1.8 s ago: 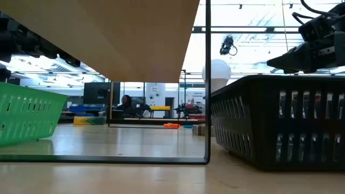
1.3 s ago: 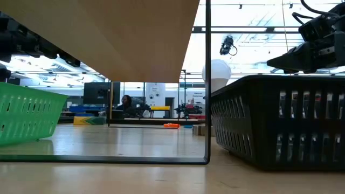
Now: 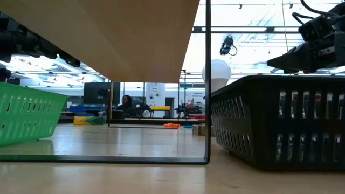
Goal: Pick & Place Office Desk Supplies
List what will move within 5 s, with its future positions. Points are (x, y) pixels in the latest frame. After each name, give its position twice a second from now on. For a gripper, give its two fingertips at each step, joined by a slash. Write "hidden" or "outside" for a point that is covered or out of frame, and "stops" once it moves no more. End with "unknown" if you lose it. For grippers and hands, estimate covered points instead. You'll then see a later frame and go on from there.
robot's left gripper: (93, 51)/(85, 44) (93, 50)/(85, 45) (94, 40)/(86, 35) (94, 41)/(87, 33) (97, 54)/(91, 45) (103, 63)/(97, 55) (104, 66)/(99, 61) (104, 64)/(100, 59) (105, 60)/(100, 55) stops
robot's right gripper: (268, 64)/(267, 64) (268, 64)/(267, 64) (267, 57)/(266, 57) (266, 53)/(266, 54) (264, 58)/(262, 62) (253, 62)/(252, 68) (249, 84)/(246, 83) (247, 108)/(243, 105) (242, 114)/(239, 111) (240, 120)/(236, 118) (242, 128)/(238, 126)

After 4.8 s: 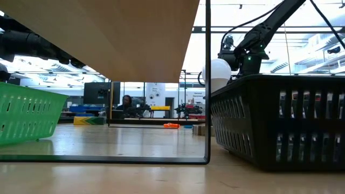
blue elastic band: hidden hidden hidden hidden hidden (276, 84) (281, 44) (300, 57) (309, 106) (308, 138) (307, 151)
robot's right gripper: (241, 123)/(237, 121) (242, 130)/(238, 128) (240, 129)/(239, 129) (244, 123)/(244, 123) (259, 100)/(259, 100) (267, 70)/(267, 70) (278, 10)/(278, 10) (294, 31)/(294, 31) (298, 40)/(289, 49) (256, 58)/(247, 65) (245, 82)/(242, 81)

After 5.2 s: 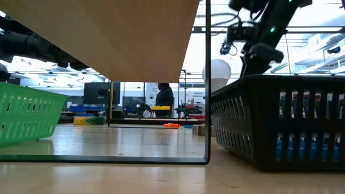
blue elastic band: hidden hidden hidden hidden hidden hidden hidden hidden hidden (286, 51) (296, 90)
robot's right gripper: (241, 89)/(239, 87) (227, 94)/(228, 94) (227, 111)/(228, 111) (231, 123)/(232, 122) (232, 129)/(233, 128) (234, 130)/(234, 130) (239, 117)/(239, 117) (252, 88)/(252, 88) (269, 64)/(269, 64) (284, 49)/(284, 49) (304, 57)/(304, 57)

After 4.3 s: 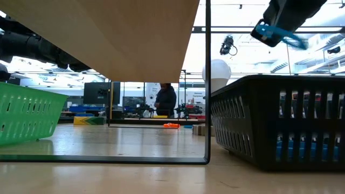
blue elastic band: (281, 36) (292, 74) (303, 113) (308, 145) stops
robot's right gripper: (274, 38)/(274, 38) (294, 47)/(294, 47) (307, 59)/(300, 65) (287, 62)/(271, 75) (249, 78)/(246, 76) (233, 90)/(231, 87) (223, 99)/(221, 99) (222, 120)/(220, 120) (217, 120)/(215, 119) (218, 127)/(217, 125) (219, 127)/(219, 127)

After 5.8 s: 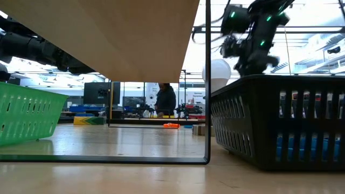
blue elastic band: hidden (268, 87) (280, 38) (316, 46) (305, 109) (298, 147) stops
robot's right gripper: (241, 96)/(241, 96) (267, 73)/(267, 73) (284, 15)/(284, 15) (310, 21)/(310, 21) (315, 53)/(302, 64) (256, 48)/(243, 59) (245, 56)/(242, 56) (220, 68)/(220, 68) (214, 97)/(214, 98) (207, 109)/(208, 110) (210, 116)/(210, 118)

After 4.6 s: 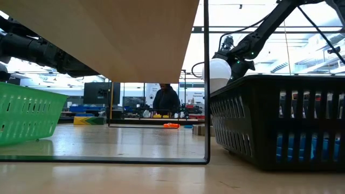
orange elastic band: hidden hidden hidden hidden hidden hidden (245, 67) (270, 58) (302, 47) (317, 79) (325, 125)
robot's right gripper: (208, 112)/(208, 113) (211, 117)/(211, 119) (212, 124)/(211, 126) (211, 126)/(211, 126) (210, 119)/(210, 119) (214, 87)/(214, 87) (237, 61)/(237, 61) (271, 29)/(271, 29) (301, 12)/(301, 12) (330, 60)/(328, 62) (316, 55)/(291, 80)

